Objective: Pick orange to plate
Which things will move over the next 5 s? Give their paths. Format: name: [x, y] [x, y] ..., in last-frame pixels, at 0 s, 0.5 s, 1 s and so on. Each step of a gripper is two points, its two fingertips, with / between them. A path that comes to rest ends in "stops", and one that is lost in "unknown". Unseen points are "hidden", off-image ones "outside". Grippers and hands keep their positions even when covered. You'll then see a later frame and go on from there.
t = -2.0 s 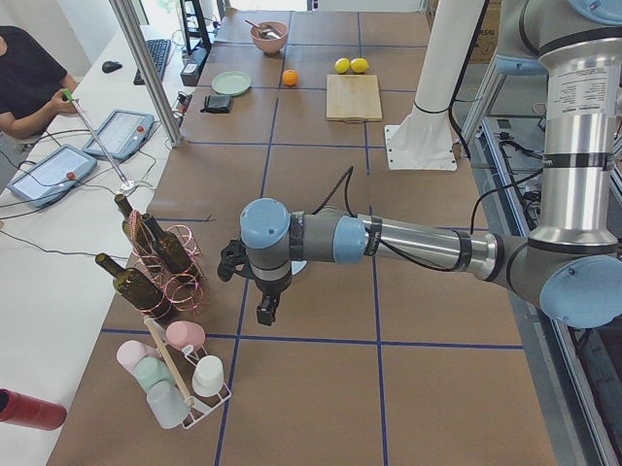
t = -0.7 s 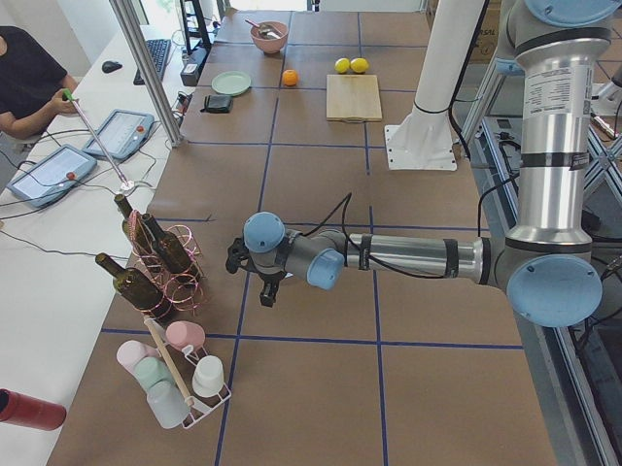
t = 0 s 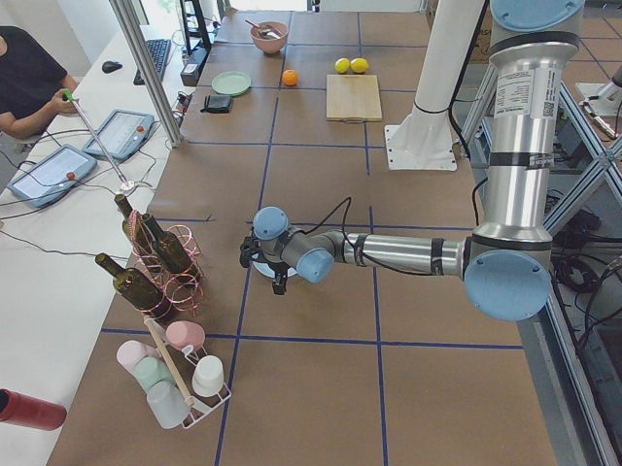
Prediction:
pale blue plate: [280, 259] [280, 259] [280, 259] [280, 259] [277, 245] [274, 229] [274, 189] [285, 167] [296, 147] [301, 140] [302, 140]
left gripper: [278, 293]/[281, 287] [278, 289]/[280, 284] [277, 287]/[280, 283] [277, 286]/[279, 282] [273, 270]/[275, 267] [269, 252]/[270, 249] [267, 210]/[269, 207] [278, 185]/[280, 182] [289, 163]/[291, 160] [294, 154]/[296, 150] [294, 153]/[296, 149]
right gripper: outside outside outside outside outside outside outside outside [314, 15]/[314, 12] [308, 27]/[308, 24] [297, 47]/[297, 43]

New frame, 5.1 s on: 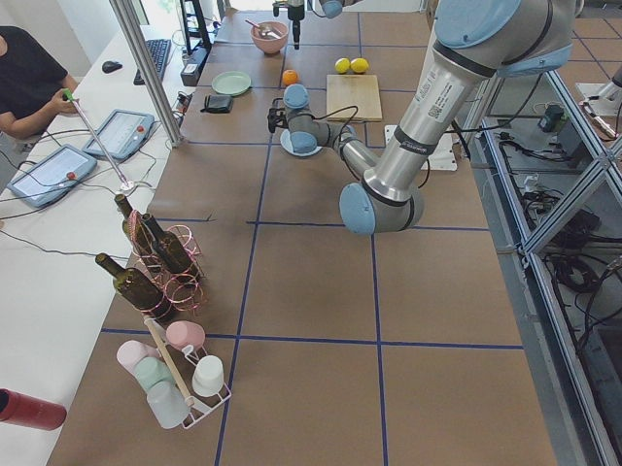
orange fruit: [290, 78] [290, 78] [290, 78] [290, 78] [287, 78] hidden hidden hidden hidden hidden [303, 137]
left gripper: [294, 152]/[296, 149] [294, 151]/[296, 147] [294, 150]/[296, 147] [294, 150]/[296, 147] [293, 147]/[295, 142] [283, 154]/[286, 149] [279, 159]/[282, 154] [278, 161]/[281, 156] [274, 169]/[277, 164] [254, 195]/[258, 190] [234, 222]/[239, 216]
right gripper: [296, 49]/[296, 45] [290, 66]/[291, 61] [289, 76]/[290, 70] [292, 80]/[292, 74] [290, 80]/[291, 74] [293, 102]/[294, 96] [298, 118]/[299, 112] [302, 129]/[303, 122] [305, 130]/[306, 124] [298, 98]/[298, 92] [290, 65]/[291, 60]

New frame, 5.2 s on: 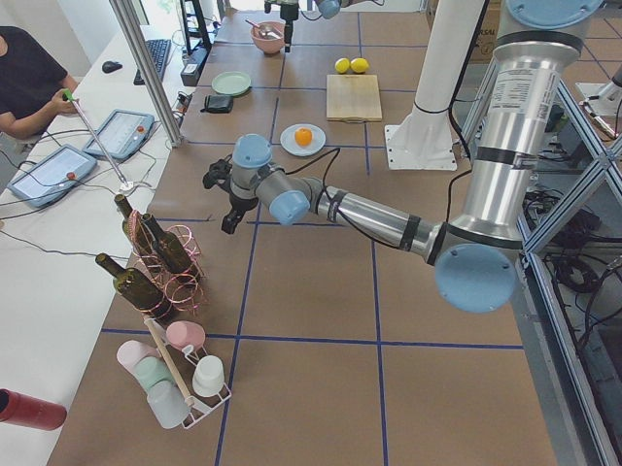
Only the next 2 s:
left gripper: [226, 232]/[231, 226] [212, 267]/[217, 260] [221, 302]/[228, 294] [242, 319]/[247, 311] [238, 314]/[244, 306]
right gripper: [288, 52]/[288, 48] [294, 34]/[294, 31] [302, 10]/[302, 7] outside outside

